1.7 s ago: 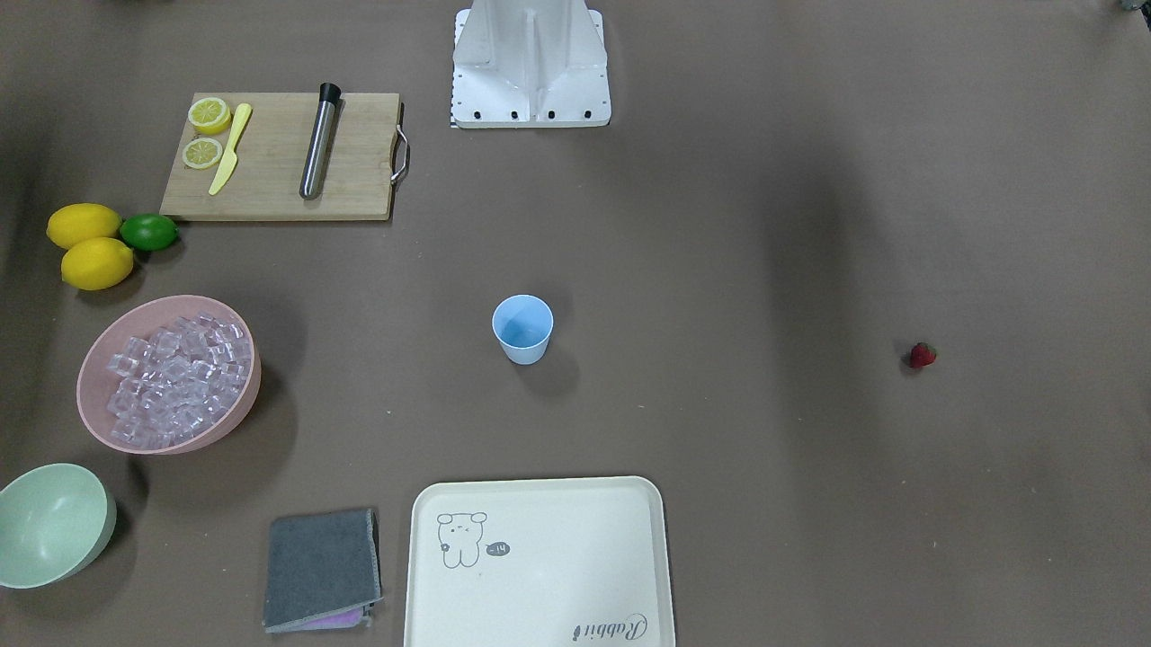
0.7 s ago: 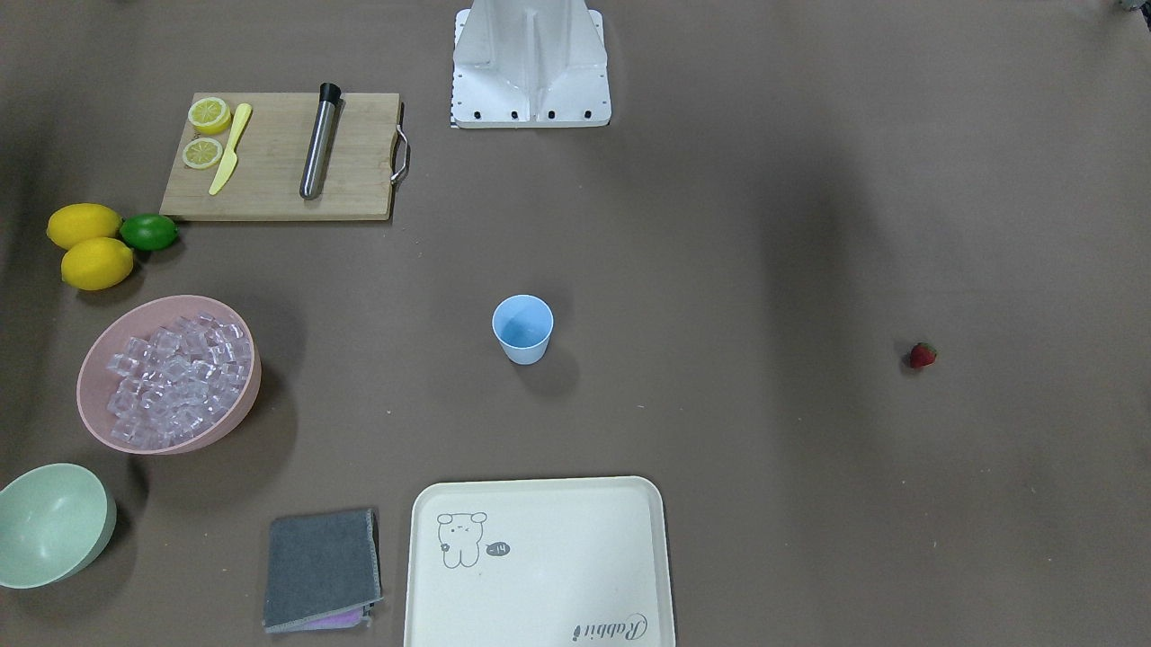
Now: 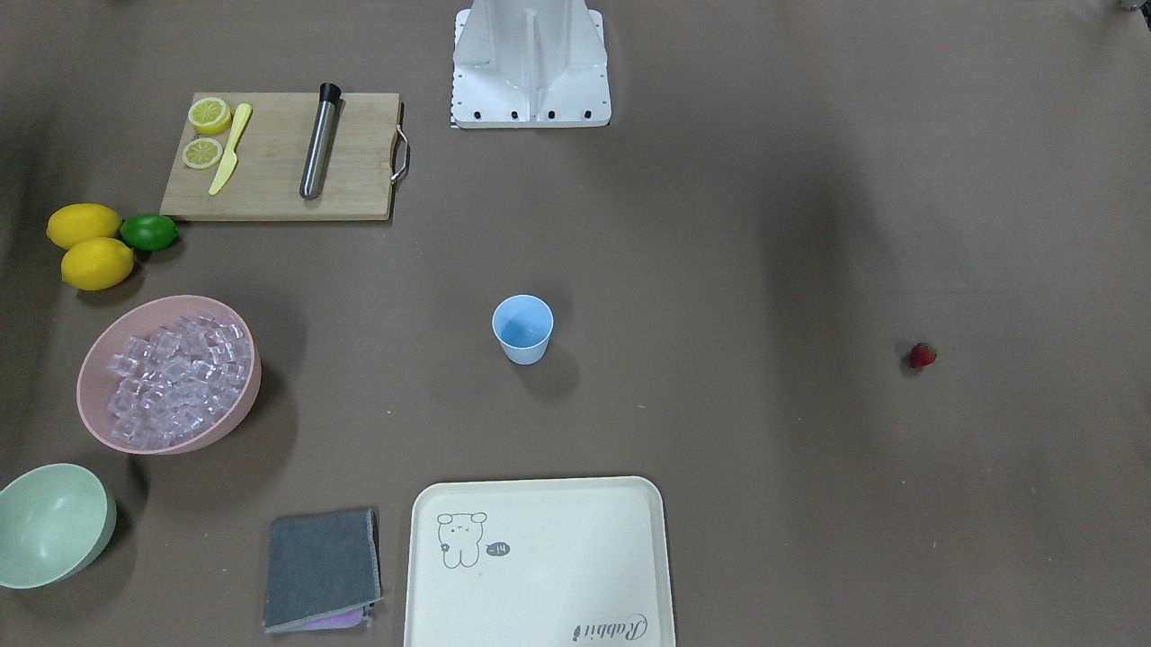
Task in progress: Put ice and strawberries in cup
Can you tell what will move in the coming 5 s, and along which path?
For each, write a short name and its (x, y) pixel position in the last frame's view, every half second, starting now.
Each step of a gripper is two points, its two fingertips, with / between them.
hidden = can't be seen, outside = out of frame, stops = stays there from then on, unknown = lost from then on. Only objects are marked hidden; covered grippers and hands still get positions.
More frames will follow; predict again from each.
robot's right gripper: outside outside outside outside outside outside outside outside outside (101, 344)/(20, 358) (158, 353)/(85, 370)

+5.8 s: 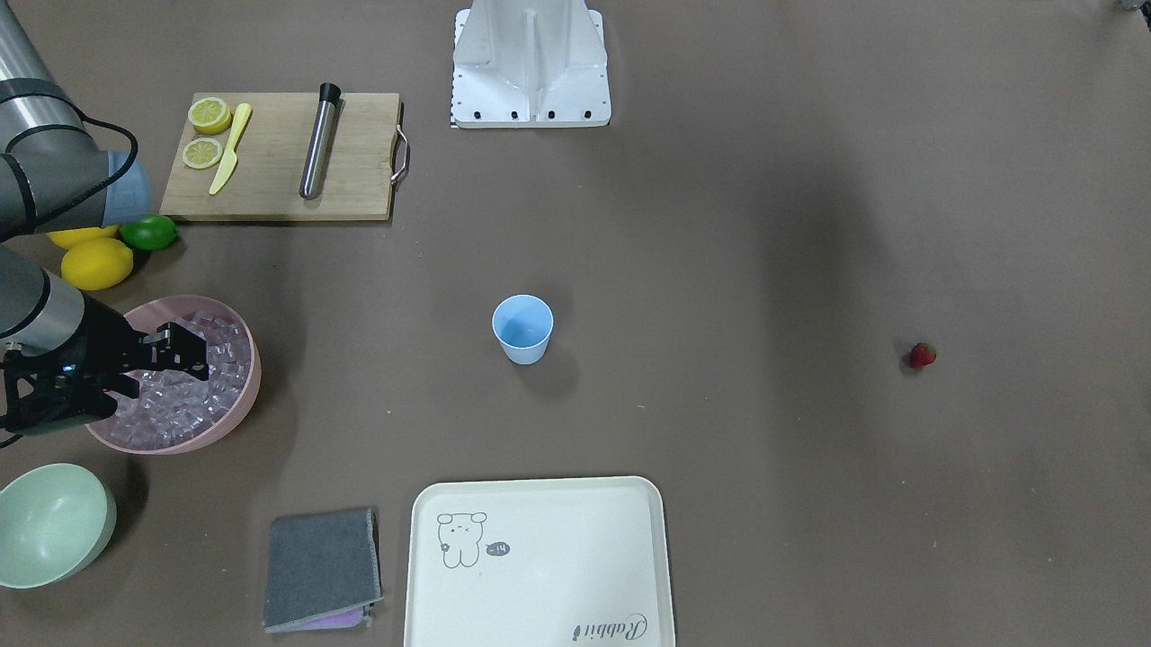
clear ice cube: (192, 385) (192, 385) (192, 385) (192, 385) (192, 385) (192, 385) (195, 384) (199, 381) (289, 361) (395, 337) (474, 318)
robot's right gripper: (204, 375)/(139, 391) (214, 373)/(151, 388) (218, 373)/(155, 389) (219, 375)/(157, 390) (218, 376)/(175, 387) (209, 378)/(189, 383) (201, 375)/(182, 380) (208, 375)/(189, 382) (299, 372)/(280, 379) (414, 349)/(395, 354) (497, 317)/(479, 322)

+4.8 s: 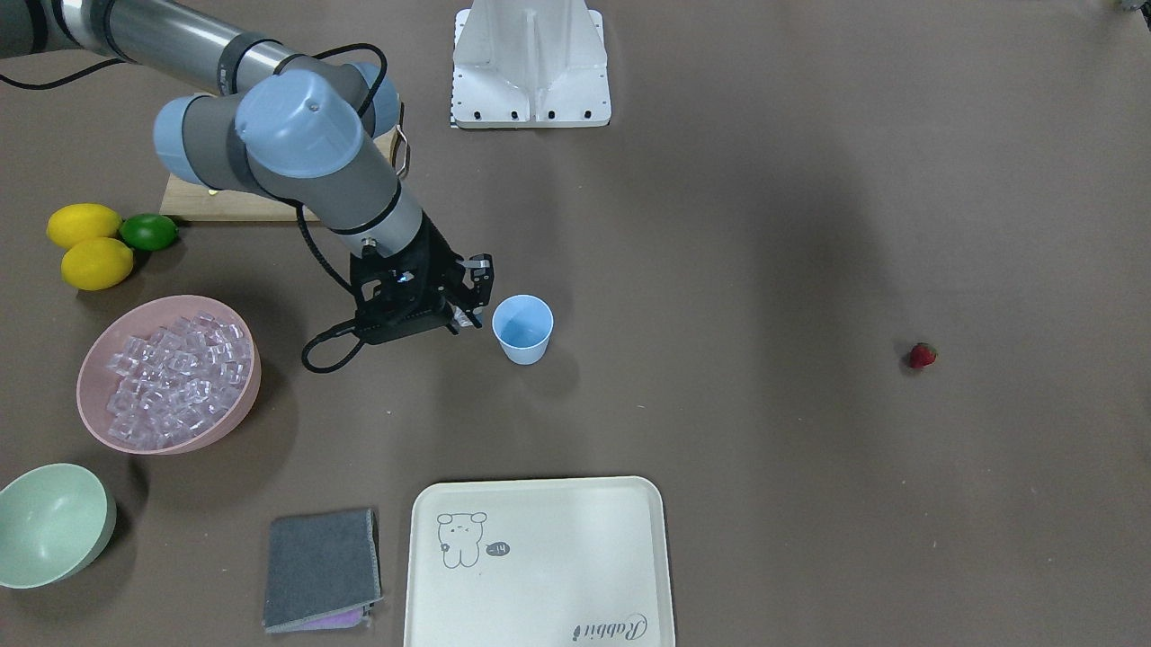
clear ice cube: (462, 322) (495, 311) (511, 309) (518, 311) (523, 319) (526, 333) stops
robot's right gripper: (476, 326)/(457, 331) (515, 311)/(496, 316) (520, 315)/(502, 320) (528, 315)/(510, 320) (539, 313)/(499, 324) (496, 321)/(426, 338) (309, 347)/(230, 362) (179, 320)/(95, 335) (175, 360)/(92, 376) (182, 392)/(104, 410) (192, 384)/(117, 400)

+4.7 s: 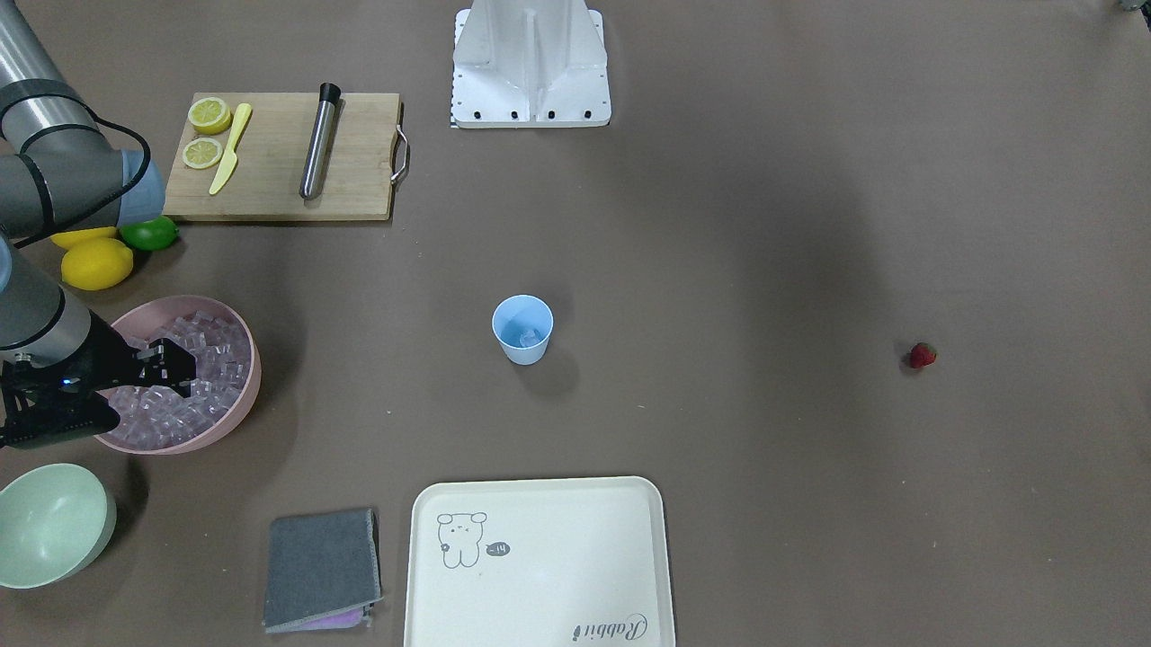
clear ice cube: hidden hidden (176, 372) (178, 372) (178, 370) (174, 372) (170, 373) (187, 368) (232, 354) (338, 344) (411, 339)
robot's right gripper: (185, 391)/(108, 408) (194, 381)/(120, 396) (200, 363)/(126, 375) (215, 357)/(144, 369) (212, 357)/(147, 368) (204, 358)/(152, 367) (186, 363)/(168, 366) (179, 359)/(161, 362) (251, 346)/(232, 351) (399, 345)/(381, 351) (496, 347)/(480, 351)

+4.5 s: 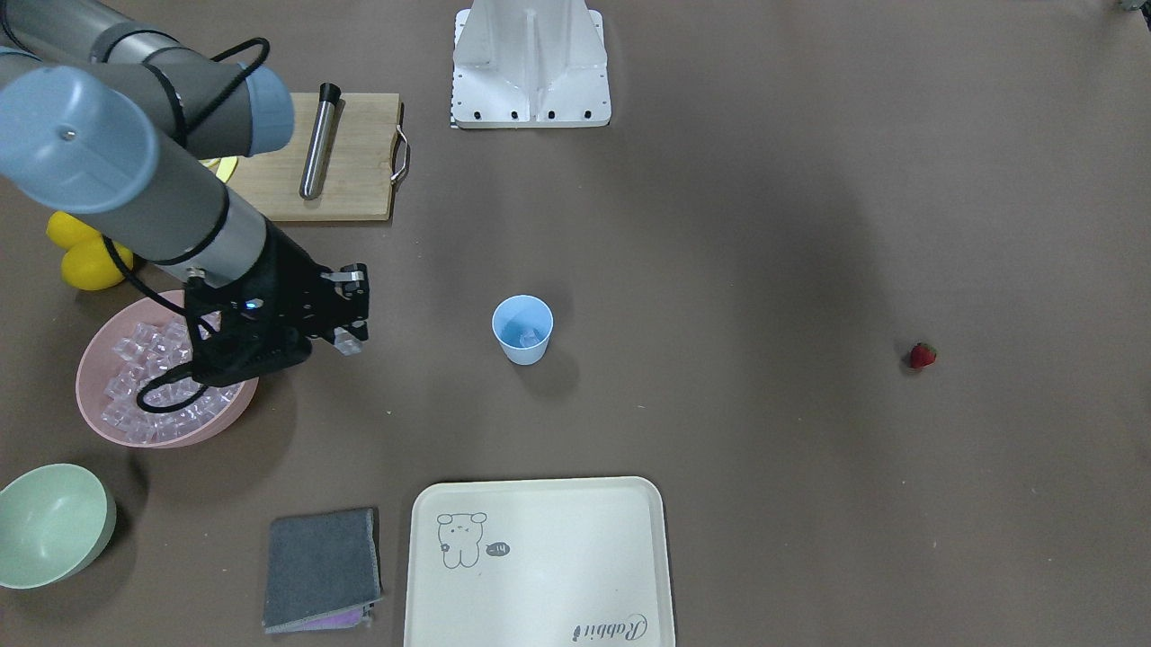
clear ice cube: (347, 343) (417, 338) (487, 333) (521, 330) stops
robot's right gripper: (410, 349)/(393, 354) (501, 344)/(485, 349) (524, 328)/(509, 333) (530, 325)/(514, 330) (531, 322)/(507, 329) (534, 314)/(469, 332) (435, 357)/(365, 373) (250, 371)/(168, 391) (177, 372)/(88, 401) (173, 374)/(85, 405) (188, 377)/(104, 406)

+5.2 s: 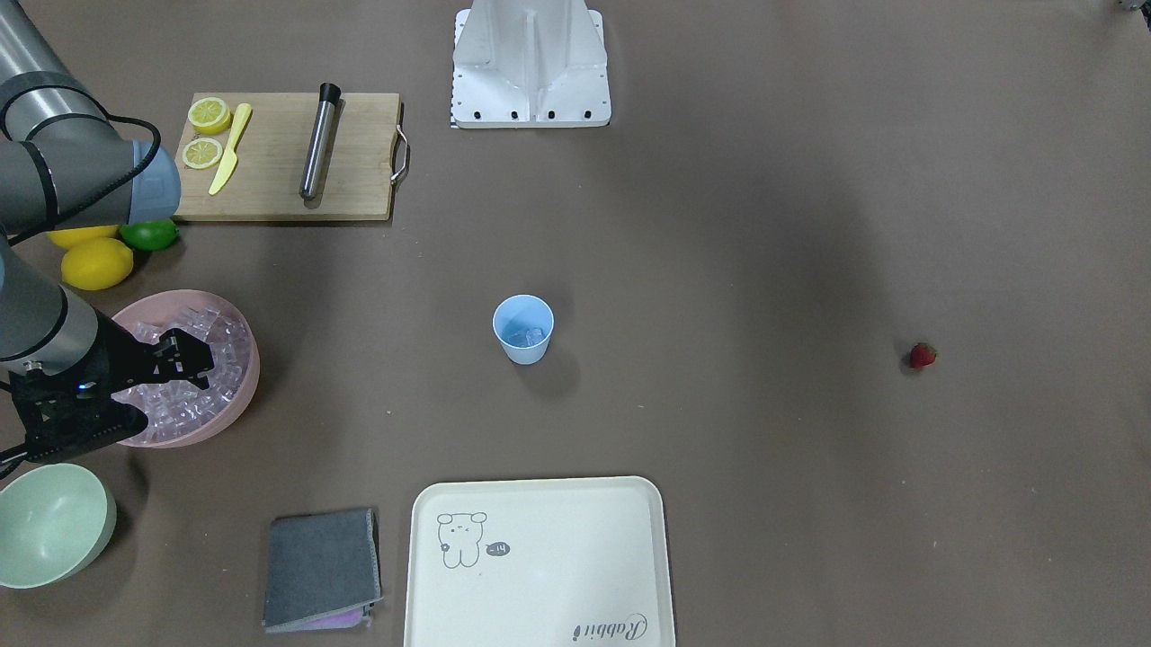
clear ice cube: (187, 385) (187, 385) (187, 385) (187, 385) (187, 385) (189, 383) (191, 381) (192, 380) (194, 380) (211, 364) (248, 330)
robot's right gripper: (202, 383)/(121, 411) (212, 390)/(139, 417) (217, 384)/(145, 410) (214, 382)/(152, 405) (202, 387)/(165, 400) (200, 380)/(161, 392) (218, 370)/(177, 381) (215, 368)/(174, 379) (211, 369)/(178, 377) (204, 367)/(186, 372) (227, 319)/(209, 323)

